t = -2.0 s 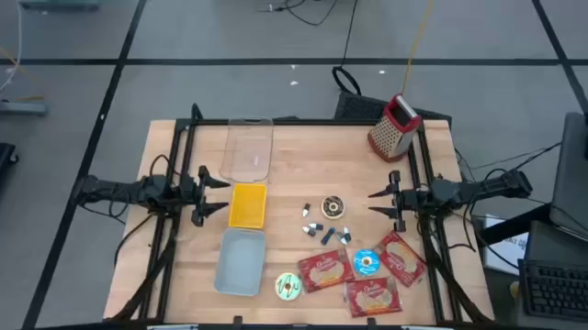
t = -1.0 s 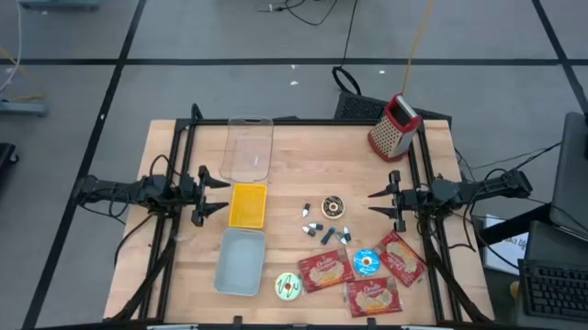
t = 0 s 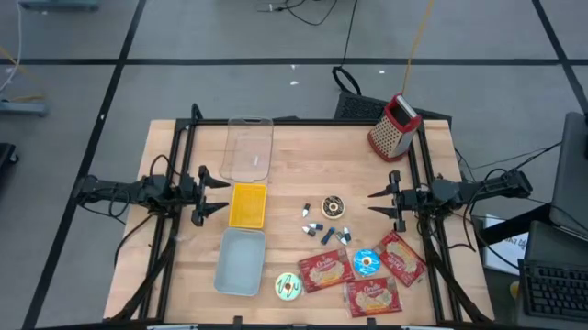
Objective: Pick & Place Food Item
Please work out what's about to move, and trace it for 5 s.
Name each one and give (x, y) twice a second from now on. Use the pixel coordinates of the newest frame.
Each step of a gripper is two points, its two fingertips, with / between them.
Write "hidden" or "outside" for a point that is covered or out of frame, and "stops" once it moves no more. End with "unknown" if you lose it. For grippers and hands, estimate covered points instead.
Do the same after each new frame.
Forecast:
red popcorn packet: (401, 258) (401, 258) (401, 258) (401, 258) (401, 258) (401, 258) (401, 258) (401, 258) (401, 258) (395, 252) (387, 245)
robot's right gripper: (368, 209)/(367, 200) (368, 209)/(367, 200) (368, 209)/(367, 200) (370, 203)/(368, 196) (386, 201)/(380, 187) (353, 240)/(348, 221) (387, 233)/(393, 219) (386, 239)/(392, 226) (388, 237)/(392, 228) (389, 233)/(390, 231) (379, 225)/(379, 225)

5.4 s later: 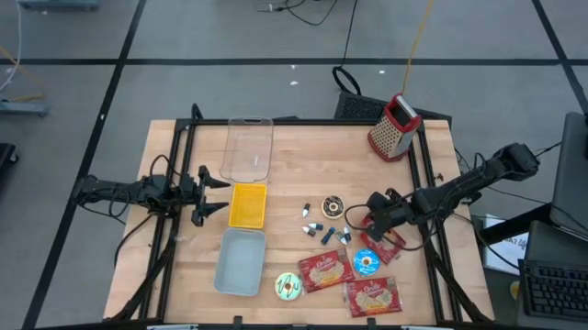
red popcorn packet: (381, 238) (377, 235) (350, 230) (339, 225) (328, 222) (320, 218) (316, 209) (317, 192) (319, 178) stops
small white-tipped dark bottle: (341, 238) (341, 238) (341, 238) (331, 238) (325, 237) stops
small white-tipped dark bottle: (346, 234) (346, 234) hidden hidden hidden (332, 233) stops
robot's left gripper: (231, 186)/(229, 204) (231, 186)/(229, 204) (231, 186)/(229, 204) (231, 186)/(229, 204) (229, 181)/(227, 199) (227, 179)/(225, 197) (231, 179)/(228, 193) (258, 188)/(257, 206) (301, 175)/(309, 194) (309, 169)/(320, 186) (310, 169)/(319, 181)
robot's right gripper: (366, 215)/(366, 214) (359, 213)/(359, 213) (337, 213)/(337, 213) (332, 208)/(332, 208) (333, 205)/(333, 205) (328, 198)/(328, 198) (320, 195)/(320, 195) (321, 173)/(321, 173) (325, 163)/(325, 163) stops

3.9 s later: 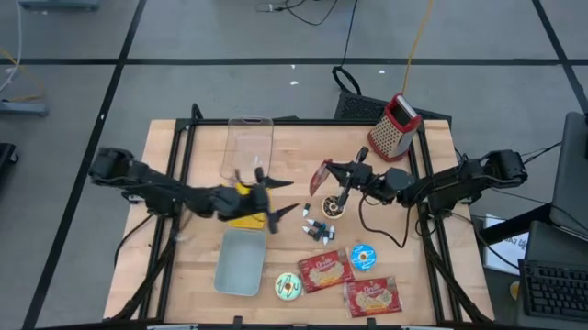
red popcorn packet: (319, 178) (318, 178) (318, 178) (313, 182) (290, 201) (267, 219) (248, 238) (245, 257) (243, 272) stops
robot's left gripper: (297, 179)/(304, 199) (310, 170)/(321, 188) (309, 167)/(320, 182) (315, 174)/(317, 177) (302, 169)/(302, 169) (265, 197)/(265, 197) (241, 244)/(241, 244) (241, 262)/(241, 262) (238, 272)/(238, 272) (237, 274)/(237, 274) (241, 259)/(242, 268)

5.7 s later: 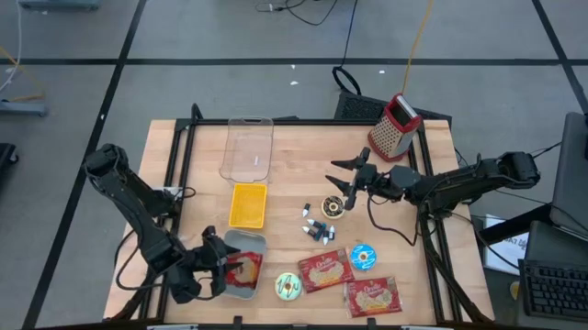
chocolate sprinkled donut: (333, 207) (333, 207) (333, 207) (333, 207) (333, 207) (333, 207) (332, 207) (328, 203) (317, 194) stops
robot's left gripper: (241, 251)/(244, 263) (240, 237)/(244, 248) (256, 230)/(259, 242) (277, 207)/(279, 220) (255, 180)/(257, 190) (249, 179)/(252, 190) (250, 180)/(252, 190) (254, 184)/(256, 193) (267, 190)/(269, 198) (304, 188)/(310, 199) (311, 178)/(318, 188)
robot's right gripper: (326, 174)/(330, 162) (326, 174)/(330, 162) (325, 176)/(329, 163) (335, 193)/(339, 182) (337, 200)/(340, 189) (332, 210)/(337, 194) (329, 207)/(333, 197) (325, 197)/(326, 194) (316, 186)/(316, 184) stops

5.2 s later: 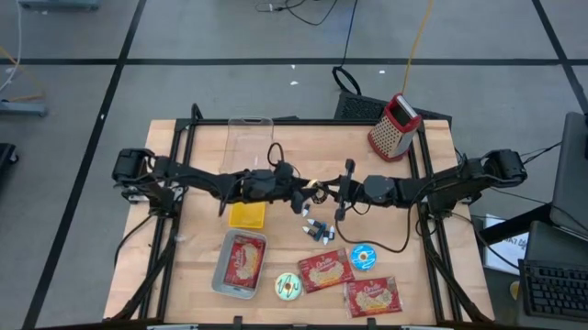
chocolate sprinkled donut: (317, 192) (317, 192) (295, 182) (269, 190) (253, 197) (250, 201) stops
robot's left gripper: (312, 183)/(318, 190) (313, 185)/(315, 189) (290, 178)/(290, 178) (261, 186)/(261, 186) (247, 196)/(247, 196) (245, 197)/(246, 197) (245, 197)/(247, 199) (248, 201)/(250, 202) (247, 199)/(252, 203) (247, 198)/(254, 204) (247, 191)/(253, 197)

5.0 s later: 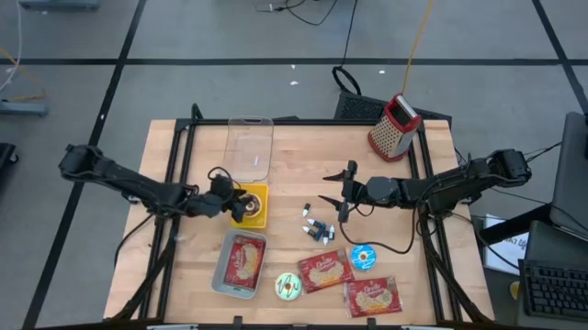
blue frosted donut: (363, 257) (363, 257) (363, 257) (363, 257) (363, 257) (357, 246) (346, 227) (323, 200) (316, 203) stops
robot's left gripper: (247, 191)/(253, 197) (248, 184)/(253, 191) (249, 174)/(253, 184) (245, 168)/(250, 177) (245, 168)/(250, 177) (245, 168)/(250, 176) (246, 170)/(251, 178) (266, 190)/(268, 202) (297, 206)/(296, 221) (310, 206)/(309, 221) (310, 204)/(310, 219)
robot's right gripper: (318, 195)/(322, 179) (320, 206)/(321, 191) (350, 243)/(348, 227) (361, 254)/(360, 239) (362, 257)/(360, 242) (358, 247)/(358, 240) (339, 214)/(339, 212) (322, 189)/(322, 186) (313, 198)/(313, 195) stops

